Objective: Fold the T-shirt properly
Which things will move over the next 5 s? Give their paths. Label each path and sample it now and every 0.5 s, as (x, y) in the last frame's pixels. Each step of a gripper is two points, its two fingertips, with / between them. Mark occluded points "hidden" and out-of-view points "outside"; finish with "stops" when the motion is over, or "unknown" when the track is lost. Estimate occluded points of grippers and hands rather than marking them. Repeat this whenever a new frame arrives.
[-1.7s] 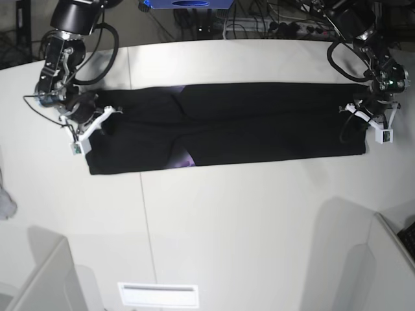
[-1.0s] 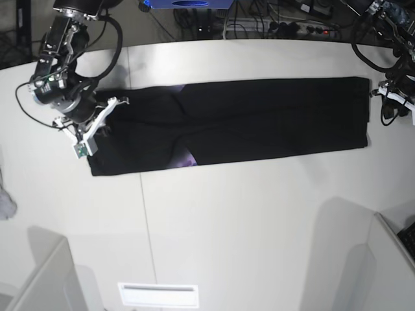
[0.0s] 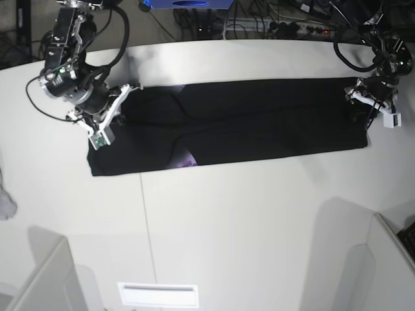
black T-shirt with sun print: (226, 124) (243, 122) (254, 120) (250, 120) (238, 121) (232, 121) (229, 122) (226, 122) (224, 122) stops
robot's left gripper: (362, 116)/(344, 120) (364, 117)/(362, 117) (387, 119)/(385, 119) (361, 120)/(359, 120) (330, 120)/(327, 119) (306, 121)/(304, 120) (295, 121)/(293, 120) (280, 125)/(277, 124) (271, 126)/(269, 125) stops

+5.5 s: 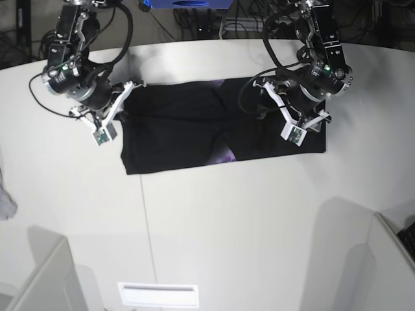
black T-shirt with sun print: (222, 122) (222, 122) (222, 122) (222, 122) (222, 122) (222, 122) (220, 123) (223, 124) (238, 125) (250, 123) (260, 124)
robot's left gripper: (282, 130)/(255, 117) (271, 133)/(254, 124) (380, 104)/(380, 104) (391, 77)/(391, 77) (379, 86)/(379, 86) (358, 100)/(358, 100) (344, 109)/(343, 109) (324, 113)/(324, 113) (316, 115)/(316, 115) (337, 109)/(337, 109) (323, 113)/(323, 113)
robot's right gripper: (130, 124)/(130, 124) (130, 123)/(130, 123) (133, 135)/(121, 139) (135, 143)/(116, 140) (141, 143)/(124, 139) (153, 139)/(138, 137) (150, 138)/(149, 138) (154, 152)/(152, 152) (191, 152)/(189, 152) (222, 145)/(219, 146) (240, 143)/(238, 144)

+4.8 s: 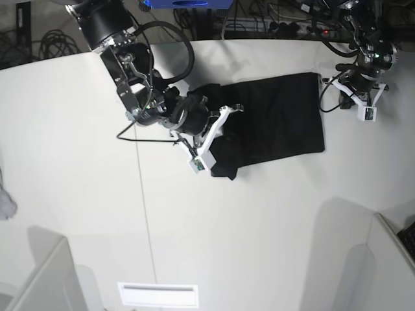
black T-shirt with sun print: (258, 123) (262, 124) (267, 126) stops
robot's left gripper: (339, 110)/(339, 110) (310, 117)/(310, 117) (308, 119)/(308, 119) (311, 120)/(311, 120) (311, 119)/(311, 119) (342, 106)/(342, 106) (379, 90)/(379, 90) (394, 80)/(394, 80) stops
robot's right gripper: (237, 141)/(235, 142) (249, 145)/(247, 146) (261, 149)/(258, 150) (276, 151)/(274, 151) (290, 138)/(288, 139) (283, 146)/(280, 147) (284, 142)/(281, 143) (284, 140)/(282, 140) (292, 137)/(274, 143) (309, 123)/(292, 132) (313, 119)/(296, 130)

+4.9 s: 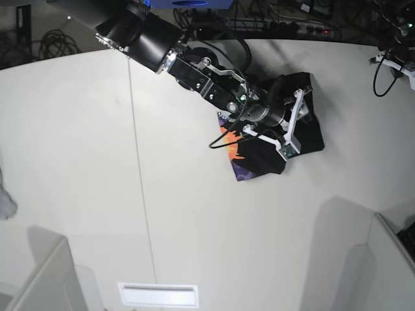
robot's left gripper: (394, 78)/(394, 78) (394, 78)/(394, 78) (394, 78)/(394, 78) (399, 80)/(398, 80) (398, 80)/(398, 80) (398, 79)/(398, 79) (405, 73)/(405, 73) (405, 74)/(405, 74) (406, 75)/(405, 75) (400, 89)/(400, 89) (371, 107)/(345, 111)
robot's right gripper: (309, 124)/(292, 134) (319, 111)/(303, 123) (331, 89)/(318, 105) (283, 153)/(282, 153) (249, 146)/(249, 147) (275, 149)/(275, 149) (308, 134)/(307, 135) (306, 112)/(306, 113) (310, 88)/(309, 88) (295, 122)/(294, 123) (218, 141)/(217, 141)

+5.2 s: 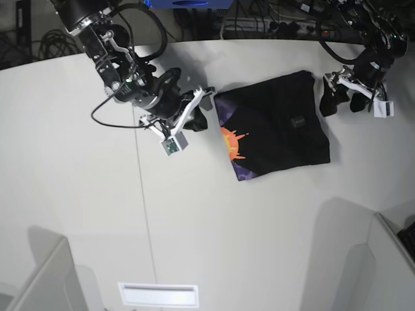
black T-shirt with sun print: (273, 126) (273, 126) (271, 126) (272, 125) (277, 123) (265, 121) (231, 114) (222, 107) (217, 108) (211, 109) (204, 111)
robot's left gripper: (350, 113)/(323, 116) (321, 119)/(297, 121) (313, 119)/(287, 122) (311, 119)/(289, 121) (309, 117)/(305, 118) (292, 122)/(288, 120) (261, 125)/(257, 122) (245, 128)/(243, 124) (237, 130)/(235, 125) (224, 142)/(224, 137) (207, 145)/(208, 139)
robot's right gripper: (205, 132)/(204, 132) (204, 125)/(204, 125) (204, 126)/(203, 127) (204, 126)/(204, 126) (178, 131)/(177, 131) (131, 134)/(130, 134) (108, 128)/(107, 128) (106, 125)/(105, 125) (106, 125)/(106, 125) (105, 113)/(105, 112) (104, 113)/(104, 113)

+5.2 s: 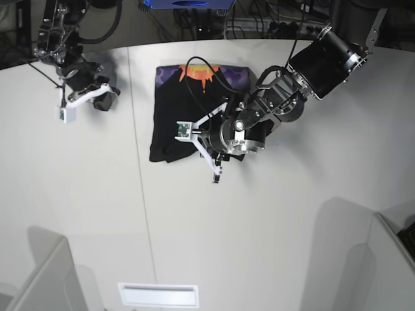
robot's left gripper: (200, 147)/(201, 141) (200, 147)/(201, 142) (197, 189)/(199, 150) (239, 189)/(239, 189) (297, 161)/(297, 161) (327, 109)/(327, 109) (319, 52)/(319, 52) (301, 2)/(301, 1) outside outside (260, 12)/(260, 12)
robot's right gripper: (105, 114)/(104, 113) (104, 115)/(104, 115) (105, 114)/(104, 114) (94, 119)/(93, 119) (91, 101)/(90, 101) (96, 58)/(96, 58) (97, 14)/(97, 14) outside outside outside outside

